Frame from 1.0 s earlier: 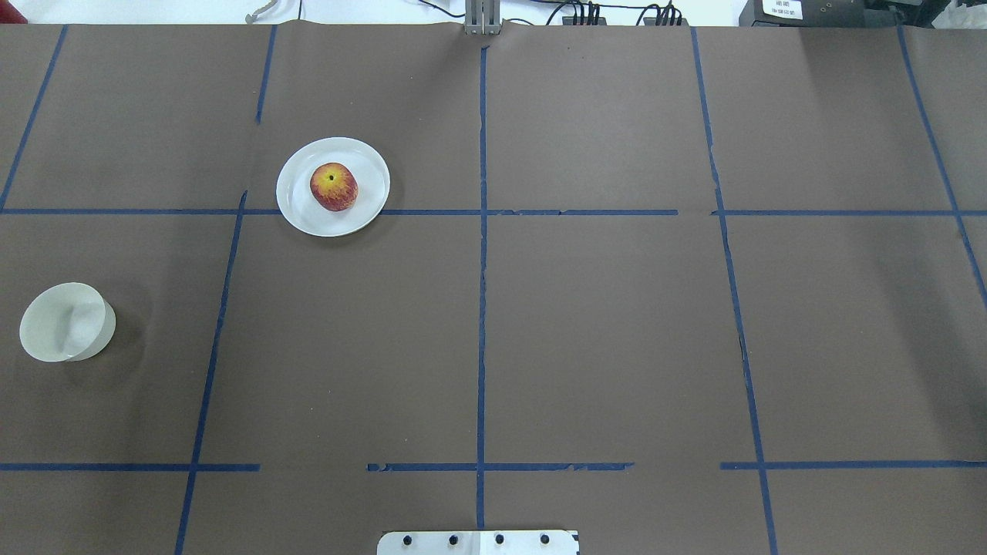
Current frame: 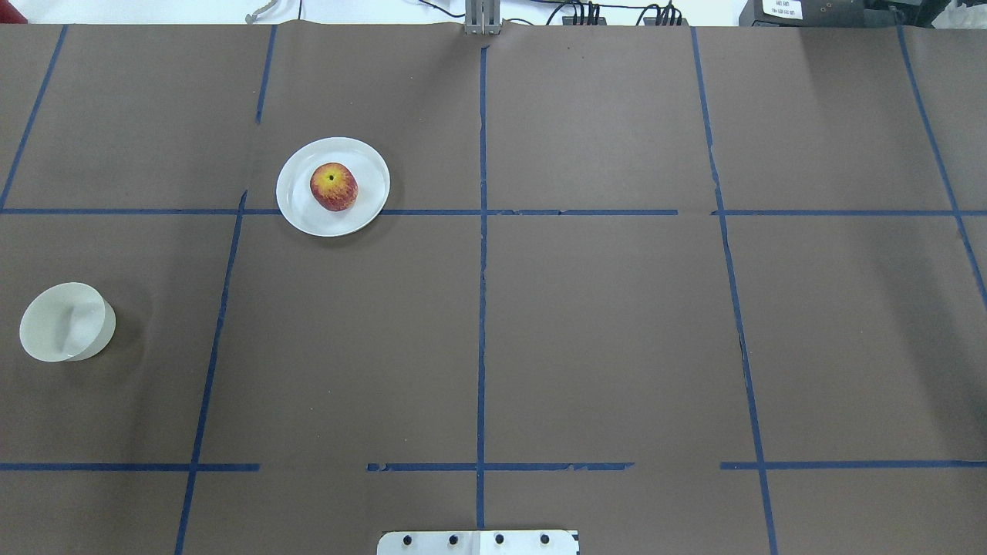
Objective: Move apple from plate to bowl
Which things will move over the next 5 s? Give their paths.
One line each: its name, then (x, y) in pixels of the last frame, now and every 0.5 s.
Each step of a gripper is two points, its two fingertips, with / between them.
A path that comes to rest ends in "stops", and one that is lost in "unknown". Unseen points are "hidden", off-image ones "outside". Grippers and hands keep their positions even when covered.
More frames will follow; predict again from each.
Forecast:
red and yellow apple: (333, 187) (333, 187) (333, 187) (333, 187) (335, 187) (335, 183) (328, 175) (321, 166) (177, 222) (26, 309) (20, 317)
robot's left gripper: outside outside (167, 183)/(227, 168) (262, 178)/(318, 161) (303, 175)/(355, 160) (313, 189)/(364, 175) (311, 196)/(358, 184) (280, 159)/(322, 148) (127, 219)/(177, 214) (10, 304)/(57, 302) (10, 312)/(55, 308)

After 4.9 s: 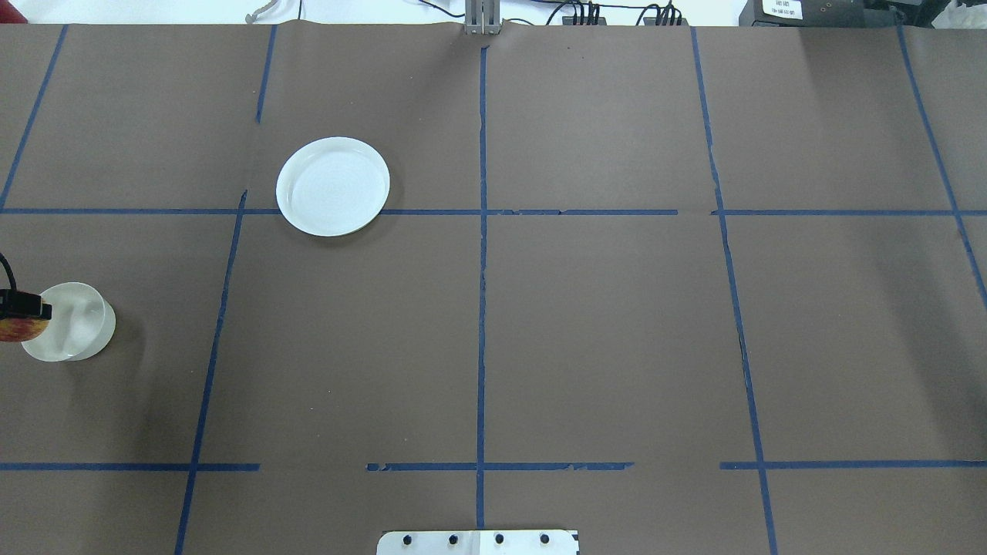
red and yellow apple: (15, 319) (37, 309) (50, 311) (69, 316) stops
robot's left gripper: (4, 315)/(50, 311) (25, 306)/(69, 301) (28, 307)/(73, 302) (20, 306)/(77, 300) outside outside outside outside outside outside outside

